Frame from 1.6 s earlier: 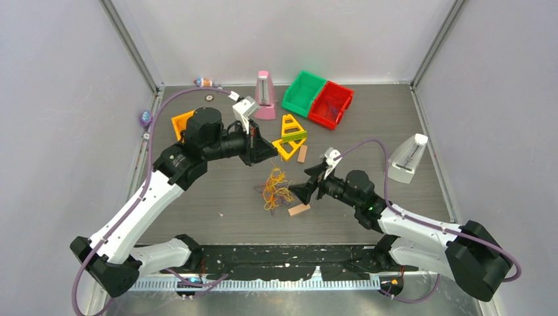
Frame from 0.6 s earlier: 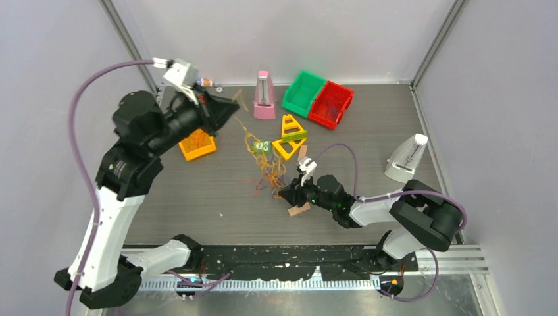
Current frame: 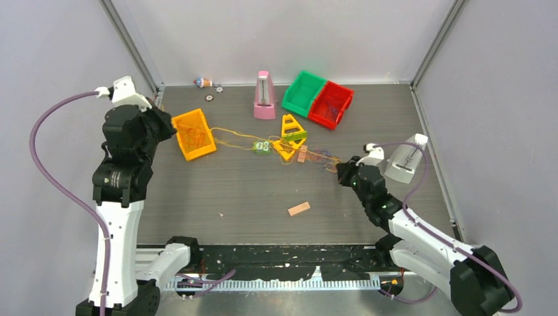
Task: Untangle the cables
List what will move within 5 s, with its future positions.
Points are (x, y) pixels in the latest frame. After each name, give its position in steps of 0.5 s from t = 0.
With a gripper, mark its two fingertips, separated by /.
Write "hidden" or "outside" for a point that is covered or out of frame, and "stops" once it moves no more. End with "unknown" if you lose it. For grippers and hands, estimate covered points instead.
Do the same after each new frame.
yellow cable: (248, 141) (243, 153) (241, 164) (239, 166) (237, 168) (237, 169) (237, 169) (242, 175) (250, 184) (257, 189) (262, 189)
yellow cable: (301, 153) (306, 168) (309, 185) (308, 186) stops
purple cable: (320, 157) (310, 166) (302, 175) (303, 175) (303, 175) (308, 172) (313, 170) (322, 169) (327, 169) stops
orange cable: (324, 161) (327, 170) (329, 179) stops
robot's left gripper: (167, 113)/(167, 113) (156, 129)/(156, 129) (192, 125)/(193, 125) (194, 135)/(195, 135) (198, 139)/(198, 138) (205, 143)/(205, 143) (205, 143)/(205, 143) (205, 143)/(205, 143) (219, 152)/(242, 151) (253, 178)/(268, 184) (273, 173)/(279, 177)
robot's right gripper: (339, 165)/(340, 165) (362, 172)/(363, 172) (324, 168)/(345, 166) (292, 178)/(310, 168) (268, 181)/(285, 169) (268, 186)/(284, 174) (266, 186)/(280, 175) (281, 182)/(282, 182) (281, 191)/(282, 190) (287, 191)/(287, 190) (287, 191)/(287, 190)

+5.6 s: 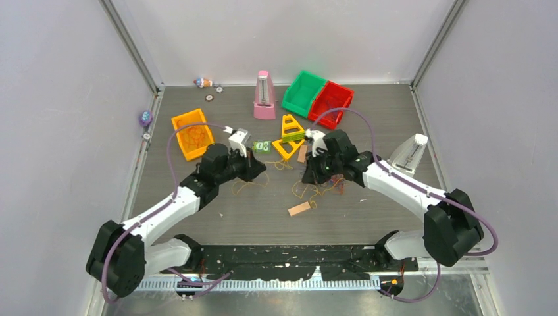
yellow cable: (260, 175) (243, 170) (229, 178) (231, 192) (232, 197) (235, 198) (244, 194) (260, 183) (259, 183) (254, 186) (263, 185)
robot's left gripper: (264, 166)/(265, 166) (236, 165)/(237, 165) (230, 170)/(230, 170) (209, 180)/(231, 171) (198, 194)/(218, 180) (210, 209)/(226, 196) (235, 204)/(235, 204) (262, 188)/(262, 188) (255, 183)/(271, 180) (241, 184)/(258, 180) (224, 184)/(246, 178)
robot's right gripper: (304, 180)/(304, 180) (346, 168)/(346, 168) (335, 166)/(352, 168) (291, 172)/(311, 164) (258, 180)/(277, 170) (256, 188)/(270, 180) (267, 185)/(268, 185) (288, 172)/(289, 172) (288, 170)/(289, 169) (279, 176)/(280, 176) (295, 162)/(295, 161)

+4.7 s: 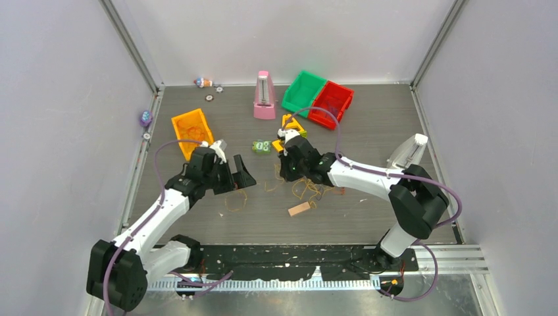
yellow cable: (254, 189) (272, 181) (270, 182) (262, 193) (262, 193) (255, 200) (255, 202) (258, 202) (269, 178) (291, 123) (303, 92)
robot's left gripper: (234, 186)/(255, 181) (223, 181)/(241, 172) (226, 181)/(243, 172) (223, 178)/(248, 175) (224, 186)/(248, 184) (234, 214)/(249, 208) (233, 218)/(246, 214) (233, 226)/(243, 224) (250, 201)/(251, 201) (292, 122)/(292, 121) (299, 89)/(299, 88)
robot's right gripper: (282, 174)/(283, 173) (305, 155)/(306, 154) (296, 160)/(297, 160) (290, 164)/(291, 163) (284, 168)/(285, 168) (274, 176)/(275, 175) (274, 176)/(275, 175) (274, 176)/(275, 176) (276, 176)/(277, 176) (310, 102)/(311, 102) (321, 70)/(322, 70)

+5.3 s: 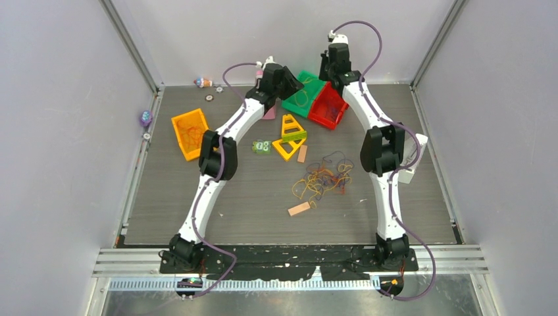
yellow cable: (303, 93) (301, 97) (299, 100) (297, 103) (296, 105) (296, 105) (297, 102) (297, 101) (294, 103) (294, 104) hidden
robot's left gripper: (296, 89)/(302, 85) (295, 95)/(305, 89) (293, 86)/(305, 80) (257, 123)/(278, 117) (238, 148)/(260, 144) (234, 147)/(255, 142) (234, 148)/(255, 143) (235, 149)/(256, 145) (235, 155)/(256, 151) stops
robot's right gripper: (321, 72)/(322, 72) (312, 74)/(320, 75) (307, 82)/(320, 82) (297, 102)/(312, 99) (278, 108)/(292, 101) (287, 112)/(288, 111) (293, 98)/(294, 98) (292, 89)/(308, 83) (302, 83)/(308, 81) (283, 104)/(295, 97) (279, 116)/(288, 108)

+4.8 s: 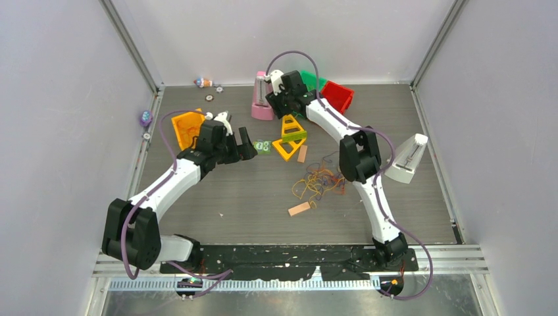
yellow cable: hidden hidden hidden (308, 99) (315, 105) (318, 108) stops
green bin: (303, 93) (303, 93) (304, 94) (308, 97) (317, 104) stops
red bin: (331, 105) (331, 105) (332, 105) (338, 107) (347, 109) stops
robot's left gripper: (235, 156)/(256, 152) (235, 156)/(255, 152) (234, 156)/(255, 152) (234, 157)/(255, 154) (235, 156)/(256, 153) (235, 155)/(256, 151) (234, 155)/(255, 152) (233, 158)/(254, 155) (237, 159)/(257, 156) (276, 172)/(293, 177) (302, 183)/(312, 188)
robot's right gripper: (275, 113)/(285, 105) (288, 113)/(288, 113) (296, 93)/(296, 93) (312, 92)/(312, 92) (317, 113)/(317, 113) (321, 117)/(321, 117) (314, 99)/(327, 97) (312, 96)/(332, 93) (317, 112)/(338, 109) (336, 160)/(357, 159) (341, 175)/(354, 176)

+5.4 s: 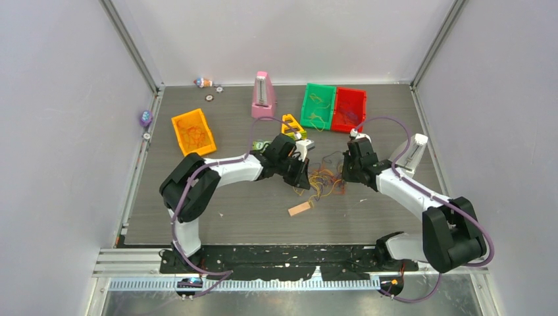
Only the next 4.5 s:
yellow cable: (318, 184) (313, 181) (303, 178) (293, 178) (279, 176) (282, 178) (287, 182) (295, 183) (300, 184) (301, 184)
purple cable: (330, 173) (327, 174) (324, 177) (328, 180) (350, 194) (339, 204) stops
orange cable: (330, 180) (330, 180) (330, 182) (333, 183) (342, 185) (332, 187) (329, 188) stops
robot's left gripper: (310, 187)/(310, 187) (277, 170)/(277, 170) (271, 165)/(272, 166) (258, 161)/(258, 161) (202, 151)/(203, 151) (232, 157)/(233, 157) (236, 158)/(252, 155) (274, 167)/(292, 173) (276, 174)/(293, 183) (281, 177)/(295, 190)
robot's right gripper: (344, 175)/(344, 175) (372, 165)/(372, 165) (319, 169)/(336, 165) (311, 180)/(321, 176) (339, 170)/(351, 171) (312, 175)/(330, 168) (297, 182)/(313, 172) (312, 178)/(324, 173) (313, 186)/(324, 182) (317, 185)/(317, 185)

